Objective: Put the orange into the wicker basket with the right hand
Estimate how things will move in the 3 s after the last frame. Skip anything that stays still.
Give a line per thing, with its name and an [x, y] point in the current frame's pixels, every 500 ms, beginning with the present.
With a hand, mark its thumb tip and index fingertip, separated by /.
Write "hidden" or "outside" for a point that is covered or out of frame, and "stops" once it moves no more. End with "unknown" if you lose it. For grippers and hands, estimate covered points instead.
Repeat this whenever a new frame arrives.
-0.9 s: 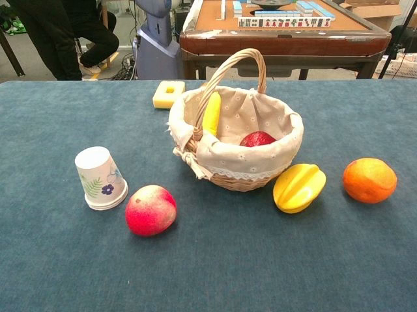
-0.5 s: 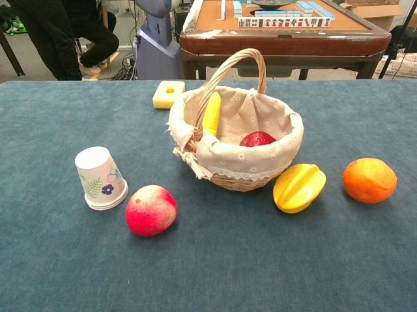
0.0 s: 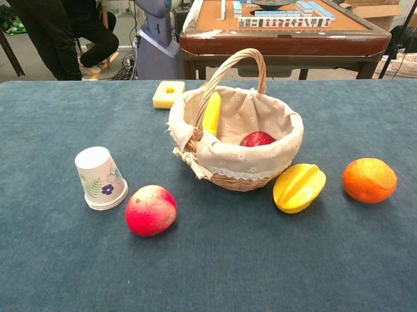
orange: [369, 180] [369, 180] [365, 178] [364, 122] [312, 112] [250, 123] [214, 136]
right robot hand: outside [411, 202]/[365, 132] [381, 198]/[347, 151] [374, 144]/[344, 98] [338, 124]/[308, 69] [335, 113]/[304, 50] [372, 104]/[339, 39]

